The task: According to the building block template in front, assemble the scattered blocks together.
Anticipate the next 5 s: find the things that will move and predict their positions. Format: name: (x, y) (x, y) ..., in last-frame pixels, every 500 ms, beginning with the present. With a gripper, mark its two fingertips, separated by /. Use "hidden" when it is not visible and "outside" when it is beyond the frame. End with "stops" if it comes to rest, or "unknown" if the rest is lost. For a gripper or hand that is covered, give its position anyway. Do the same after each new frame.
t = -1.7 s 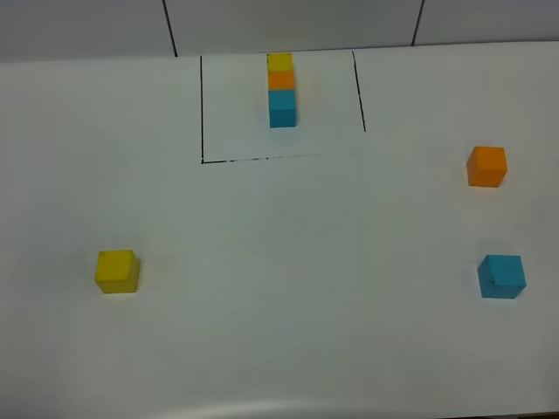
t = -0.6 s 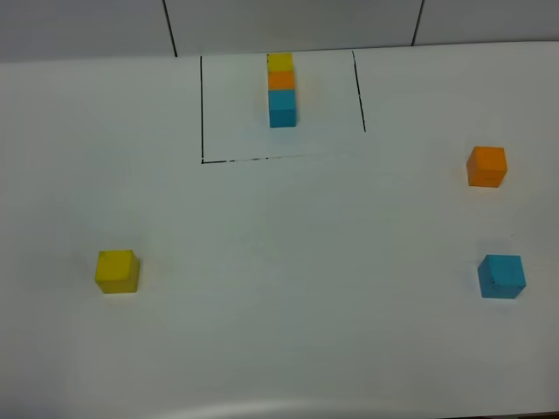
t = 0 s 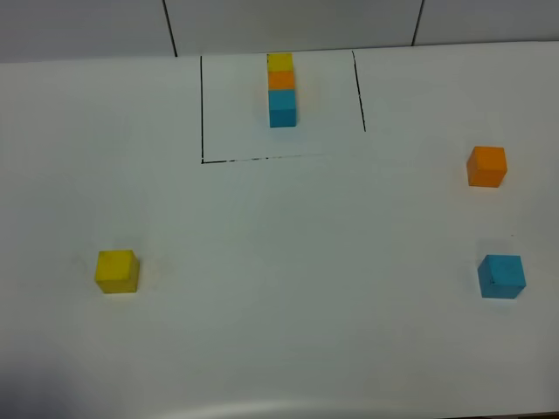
yellow cube: (117, 271) (117, 271) (117, 271) (117, 271) (117, 271) (116, 271) (137, 251) (197, 209) (250, 198) (276, 200) (277, 201)
left gripper: outside outside outside (58, 263)/(141, 262) (79, 269)/(158, 267) (87, 276)/(148, 277) (117, 252)/(153, 258) (188, 204)/(209, 221) (249, 190)/(255, 215) (276, 192)/(278, 219) (276, 185)/(278, 221)

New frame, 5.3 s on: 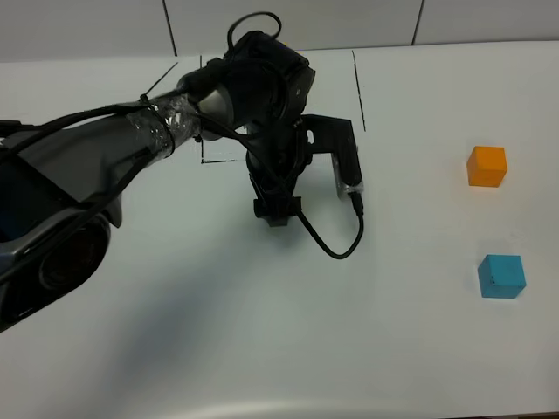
left gripper: (274, 169)/(278, 223) (183, 143)/(193, 186) (92, 116)/(109, 148) (19, 94)/(41, 118) outside outside outside outside outside outside outside

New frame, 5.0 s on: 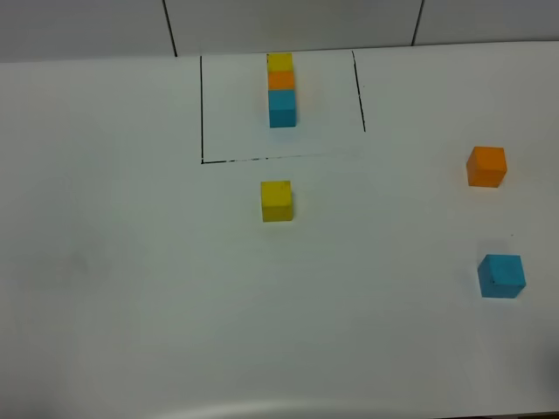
orange cube: (486, 167) (486, 167) (486, 167) (489, 169) (433, 179) (355, 195) (324, 192) (319, 202) (311, 202) stops
right gripper: outside (473, 161)/(552, 157) (445, 170)/(521, 167) (472, 175)/(514, 171) (424, 187)/(449, 175) (361, 208)/(361, 183) (332, 205)/(329, 181) (325, 214)/(323, 190) (317, 214)/(315, 190) stops

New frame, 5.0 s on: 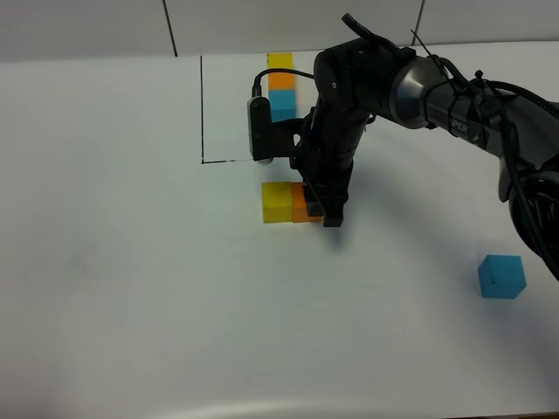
blue cube: (501, 277) (501, 277) (501, 277) (501, 277) (501, 277) (501, 277) (484, 256) (454, 220) (408, 200) (377, 197) (364, 198)
right gripper: (314, 215)/(312, 190) (324, 211)/(319, 165) (395, 206)/(418, 168) (457, 255)/(518, 241) (468, 271)/(543, 265) (479, 288)/(530, 284) (475, 277)/(504, 265) (456, 240)/(467, 214) (419, 219)/(417, 192) (389, 213)/(386, 187) (377, 214)/(374, 188)

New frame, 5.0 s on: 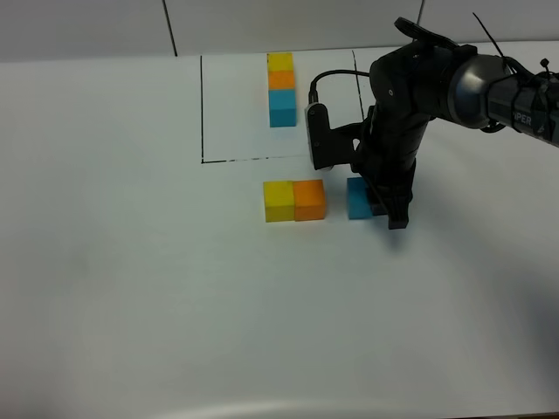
blue cube: (363, 198) (352, 193) (348, 195) (341, 199) stops
right gripper: (376, 214)/(373, 188) (365, 209)/(362, 184) (361, 212)/(359, 186) (353, 216)/(350, 190) (351, 216)/(349, 190) (350, 216)/(348, 190) (364, 215)/(365, 172) (399, 227)/(421, 184) (434, 253)/(495, 225) (436, 218)/(510, 202) (487, 172)/(555, 160)

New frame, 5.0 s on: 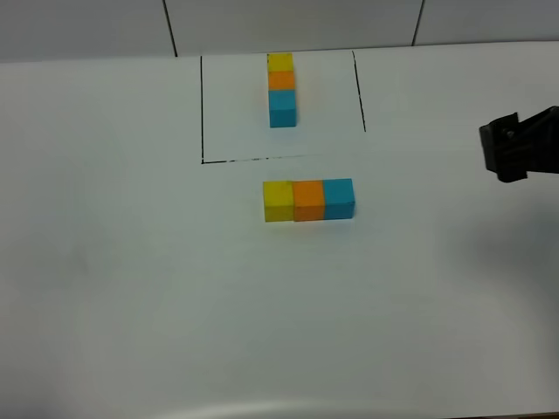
blue cube: (339, 199) (339, 199) (339, 199) (339, 199) (339, 199) (339, 199) (339, 200) (339, 205) (339, 209) (321, 216) (319, 218)
right gripper: (491, 168)/(557, 157) outside outside outside outside outside (338, 218)/(341, 172) (323, 219)/(330, 180) (308, 219)/(320, 189) (293, 208)/(321, 191) (297, 200)/(336, 194)

